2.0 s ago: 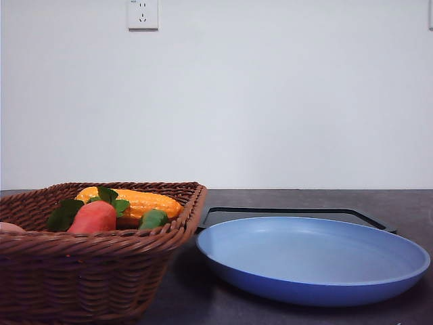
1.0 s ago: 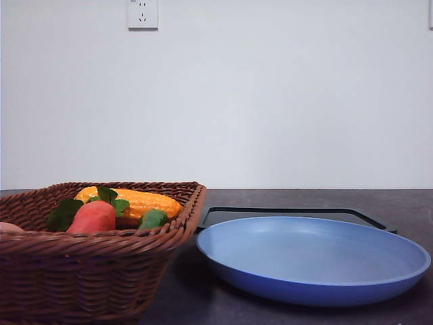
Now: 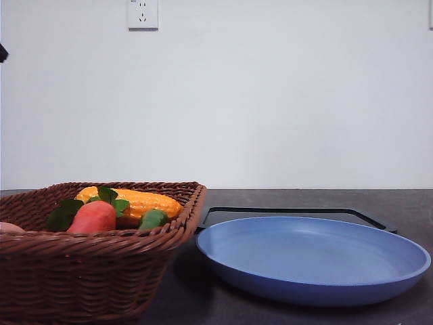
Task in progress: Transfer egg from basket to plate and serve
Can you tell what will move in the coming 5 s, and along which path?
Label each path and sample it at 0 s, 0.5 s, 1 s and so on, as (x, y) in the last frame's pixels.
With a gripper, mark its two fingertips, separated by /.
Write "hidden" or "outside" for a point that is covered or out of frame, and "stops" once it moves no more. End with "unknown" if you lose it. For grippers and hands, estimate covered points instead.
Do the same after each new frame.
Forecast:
blue plate: (313, 261) (313, 261) (313, 261) (313, 261) (309, 253) (336, 175) (357, 144) (365, 136) (365, 136) (356, 133) (327, 135)
brown egg: (4, 240) (4, 240) (4, 240) (4, 240) (4, 240) (4, 240) (4, 240) hidden hidden hidden (181, 65)
robot's left gripper: (24, 79)/(25, 78) (25, 100)/(48, 76) (27, 97)/(50, 73) (28, 97)/(50, 73) (42, 96)/(66, 66) (27, 144)/(58, 131) (5, 225)/(35, 230) outside/(19, 279) outside/(3, 275) (132, 109)/(140, 108) (262, 61)/(272, 56)
robot's right gripper: (421, 128)/(421, 128) (401, 197)/(424, 210) (373, 238)/(393, 249) (373, 254)/(373, 254) (388, 205)/(388, 205) (418, 123)/(418, 123) outside outside outside (418, 117)/(418, 117) (373, 141)/(373, 141)

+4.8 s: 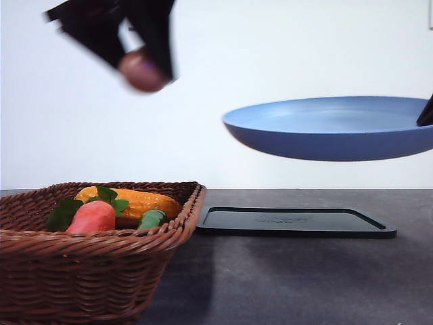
blue plate: (340, 128) (300, 150) (299, 152) (297, 149) (311, 173) (305, 172) (299, 189) (295, 212) stops
brown egg: (144, 69) (254, 57) (267, 127) (263, 123) (272, 156) (276, 163) (268, 179) (259, 199) (273, 198) (272, 198) (267, 198)
robot's left gripper: (151, 93)/(159, 91) (268, 72)/(278, 67) (280, 144)/(292, 142) (264, 136)/(301, 130) (162, 3)/outside outside outside outside outside outside (73, 60)/(73, 60)
robot's right gripper: (413, 120)/(413, 120) (371, 143)/(371, 143) (366, 141)/(366, 141) (365, 141)/(365, 141) (378, 174)/(378, 174) (359, 163)/(359, 163) (341, 210)/(341, 210) (334, 206)/(349, 218) (341, 165)/(355, 176) (367, 96)/(367, 96) (366, 63)/(366, 63)

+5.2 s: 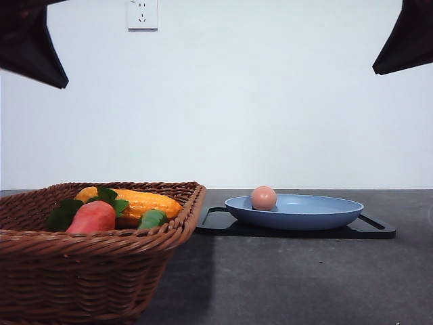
robot's left gripper: (71, 85)/(71, 85) (76, 83)/(76, 83) (29, 15)/(29, 15) outside outside outside stops
robot's right gripper: (367, 64)/(367, 64) (370, 54)/(370, 54) (370, 54)/(370, 54) (370, 54)/(370, 54) (370, 54)/(370, 54) (370, 54)/(370, 54) (370, 54)/(370, 54) (375, 54)/(375, 54) outside outside outside

